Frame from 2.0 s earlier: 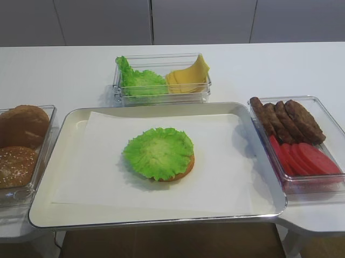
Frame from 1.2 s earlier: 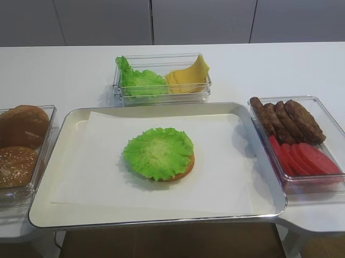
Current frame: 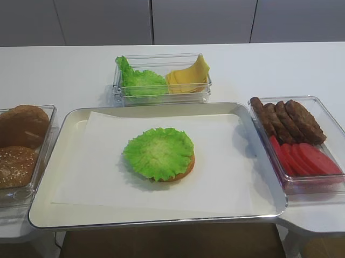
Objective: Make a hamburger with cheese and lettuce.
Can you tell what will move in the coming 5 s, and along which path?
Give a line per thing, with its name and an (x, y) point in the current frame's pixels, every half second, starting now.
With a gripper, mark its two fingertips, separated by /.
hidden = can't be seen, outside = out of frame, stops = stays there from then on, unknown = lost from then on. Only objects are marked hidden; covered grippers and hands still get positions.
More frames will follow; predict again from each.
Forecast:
robot's right gripper: outside outside outside outside outside (288, 136)/(313, 138) (272, 140)/(295, 141) (264, 148)/(286, 148) (262, 151)/(284, 151) (264, 151)/(282, 151) (266, 151)/(283, 150)

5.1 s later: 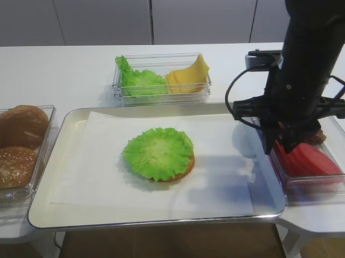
red tomato slice: (281, 156) (282, 156) (283, 157) (283, 158) (284, 158) (285, 158) (280, 150) (276, 136) (272, 114) (252, 105) (231, 96)
robot's right gripper: (266, 151)/(283, 150) (267, 150)/(285, 150) (266, 153)/(284, 152) (272, 153)/(279, 153) (274, 153)/(279, 153) (275, 154)/(281, 153) (270, 135)/(275, 135) (271, 127)/(277, 126) (268, 102)/(273, 102) (250, 104)/(255, 104) (226, 95)/(231, 95)

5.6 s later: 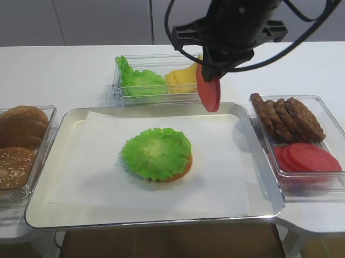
red tomato slice: (208, 87) (193, 103) (178, 119) (182, 121) (184, 125) (183, 114) (180, 118) (180, 122) (180, 124) (179, 126) (178, 130)
robot's right gripper: (206, 78)/(210, 78) (188, 100)/(193, 99) (176, 113)/(180, 111) (178, 111)/(182, 109) (180, 119)/(184, 117) (179, 106)/(183, 104) (172, 113)/(176, 111) (174, 118)/(178, 115) (173, 119)/(177, 117) (172, 121)/(176, 119) (171, 122)/(176, 119)

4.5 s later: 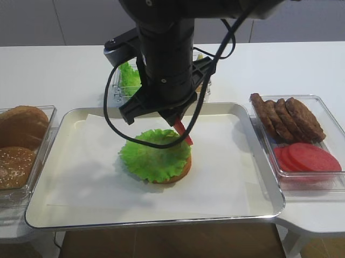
red tomato slice: (179, 126) (178, 130) (176, 133) (166, 148) stops
robot's right gripper: (172, 121)/(176, 119) (171, 122)/(176, 119) (164, 128)/(179, 119) (149, 137)/(173, 124) (142, 152)/(168, 139) (137, 131)/(163, 119) (155, 99)/(181, 90) (213, 35)/(240, 28) (297, 39)/(328, 31) outside outside

